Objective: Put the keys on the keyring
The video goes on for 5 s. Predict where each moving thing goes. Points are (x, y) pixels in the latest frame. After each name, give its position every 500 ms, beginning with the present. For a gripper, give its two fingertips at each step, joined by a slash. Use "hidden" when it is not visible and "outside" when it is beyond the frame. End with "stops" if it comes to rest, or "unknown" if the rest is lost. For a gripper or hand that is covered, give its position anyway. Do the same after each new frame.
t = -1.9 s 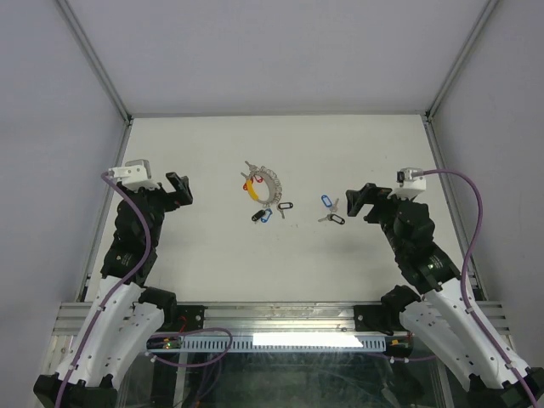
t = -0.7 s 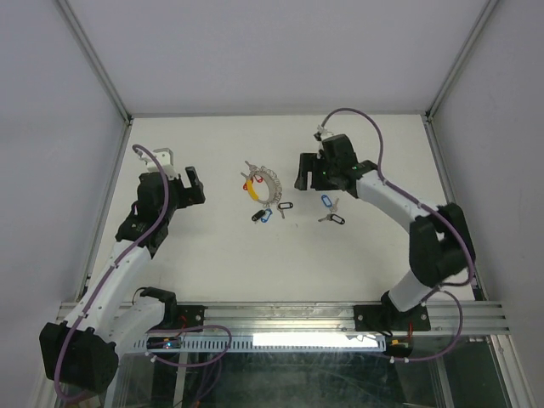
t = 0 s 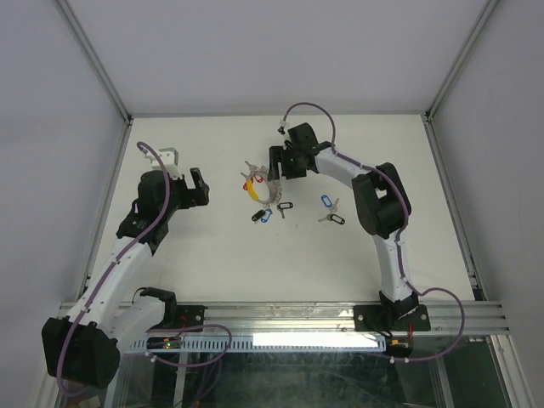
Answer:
large keyring with yellow grip and tagged keys: (264, 190) (264, 190) (266, 196) (276, 209) (264, 248) (259, 258) (259, 258) (259, 258) (259, 258) (262, 256) (279, 241)
robot's left gripper: (177, 189)/(207, 187) (176, 189)/(206, 186) (175, 189)/(205, 186) (176, 189)/(205, 186) (178, 190)/(207, 187) (184, 191)/(212, 190) (185, 192)/(213, 191) (186, 192)/(213, 191) (186, 192)/(213, 191) (188, 190)/(216, 189) (188, 174)/(215, 174)
robot's right gripper: (270, 179)/(286, 177) (268, 176)/(276, 175) (273, 183)/(277, 183) (292, 204)/(297, 204) (274, 246)/(281, 246) (287, 223)/(296, 220) (276, 229)/(282, 228) (273, 237)/(277, 237) (271, 238)/(274, 238) (275, 233)/(275, 233) (285, 214)/(285, 214)

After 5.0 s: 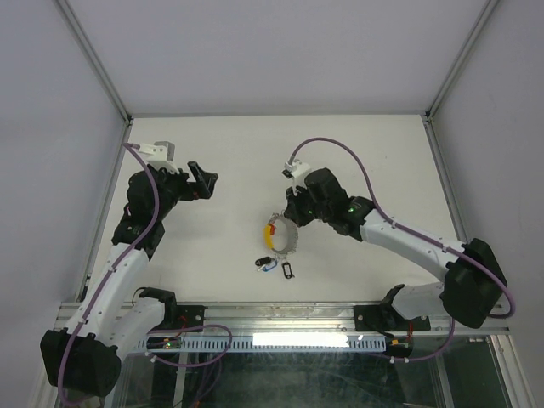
large keyring with yellow grip and tagged keys: (280, 240) (271, 224) (297, 229) (290, 236) (284, 233) (288, 231) (288, 229) (289, 226) stops
robot's left gripper: (188, 174)/(216, 174) (198, 167)/(223, 170) (208, 168)/(230, 177) (230, 175)/(242, 194) (259, 203)/(263, 226) (271, 217)/(273, 245) (283, 222)/(286, 246) (289, 229)/(290, 240) (286, 231)/(287, 233) (284, 231)/(285, 233) (283, 228)/(283, 230)
robot's right gripper: (286, 213)/(286, 213) (272, 207)/(272, 207) (289, 204)/(289, 204) (293, 217)/(293, 217) (290, 225)/(290, 225) (289, 222)/(289, 222) (287, 221)/(287, 221) (287, 220)/(287, 220) (288, 219)/(288, 219) (287, 219)/(287, 219) (289, 215)/(289, 214)

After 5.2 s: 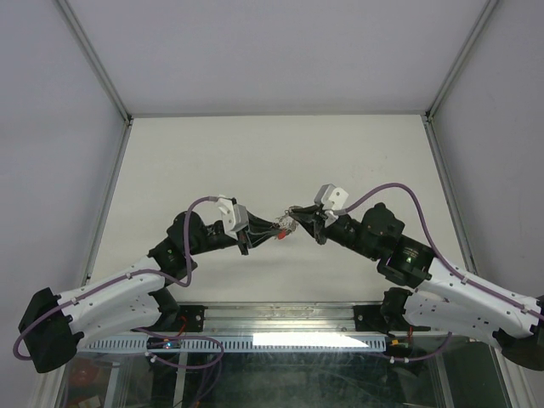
robot's right gripper: (290, 211)/(291, 210) (297, 199)/(304, 192) (307, 199)/(318, 190) (302, 223)/(307, 208) (285, 231)/(286, 221) (282, 223)/(282, 215) (283, 217)/(283, 216) stops

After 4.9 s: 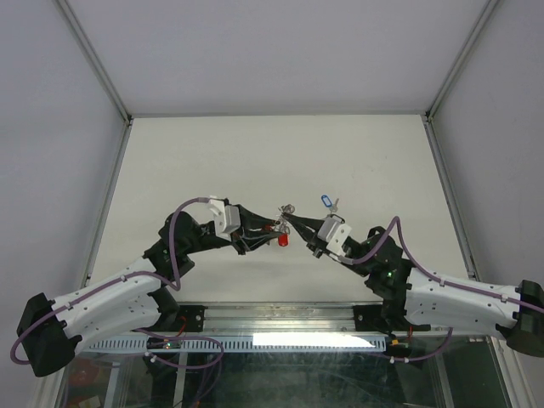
large keyring with yellow grip and tagged keys: (282, 225) (287, 233) (288, 245) (285, 254) (285, 256) (285, 256) (286, 257) (281, 255) stops
robot's left gripper: (281, 223)/(282, 231) (273, 225)/(274, 237) (271, 218)/(272, 227) (277, 228)/(277, 242) (282, 230)/(281, 242) (285, 236)/(284, 243) (285, 240)/(285, 242) (282, 232)/(282, 233) (282, 234)/(282, 235) (282, 231)/(281, 237) (279, 224)/(278, 234)
robot's right gripper: (282, 214)/(282, 214) (290, 217)/(290, 217) (290, 233)/(290, 233) (290, 242)/(290, 242) (287, 246)/(287, 246) (287, 246)/(287, 246) (286, 246)/(287, 245) (294, 238)/(295, 230) (279, 241)/(281, 233) (282, 234)/(282, 234) (288, 233)/(288, 233)

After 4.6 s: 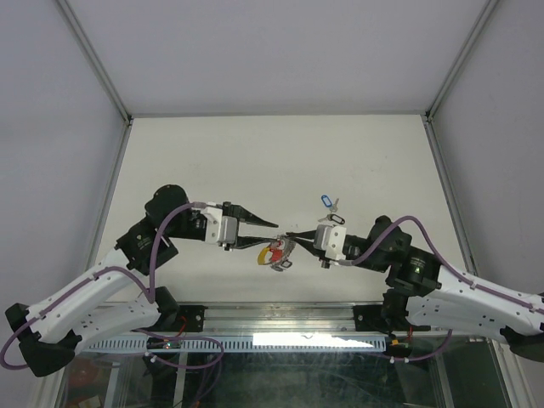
large keyring with yellow grip and tagged keys: (277, 253) (277, 253) (278, 253) (279, 252) (281, 252) (281, 251) (282, 252) (280, 253) (288, 250) (294, 248) (309, 246)
robot's left gripper: (279, 228)/(278, 239) (282, 223)/(282, 232) (285, 225)/(284, 235) (286, 231)/(286, 232) (284, 232)/(284, 233) (284, 233)/(284, 234) (284, 233)/(283, 234) (283, 234)/(283, 235) (281, 225)/(280, 239) (279, 213)/(280, 228) (287, 194)/(294, 209)
robot's right gripper: (285, 234)/(285, 234) (287, 233)/(287, 233) (285, 234)/(285, 234) (285, 232)/(285, 232) (287, 235)/(288, 229) (286, 236)/(287, 229) (283, 238)/(284, 233) (281, 238)/(281, 235) (286, 236)/(286, 236) (296, 235)/(296, 235) (313, 231)/(313, 231)

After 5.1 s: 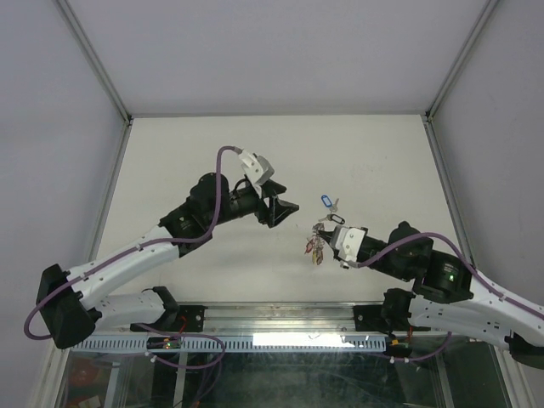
large keyring with yellow grip and tagged keys: (316, 244) (320, 241) (313, 255) (314, 256) (314, 256) (315, 256) (319, 253) (317, 257) (317, 256) (319, 253) (312, 253)
key with black tag: (332, 218) (332, 218) (332, 218) (332, 218) (332, 218) (332, 218) (333, 218) (335, 218) (332, 222) (322, 211) (296, 213)
robot's left gripper: (287, 190)/(298, 206) (301, 191)/(319, 202) (316, 202)/(327, 207) (324, 204)/(332, 208) (328, 213)/(335, 216) (330, 210)/(337, 214) (329, 212)/(335, 215) (334, 212)/(334, 213) (334, 216)/(334, 216) (326, 206)/(326, 206) (301, 209)/(301, 210)

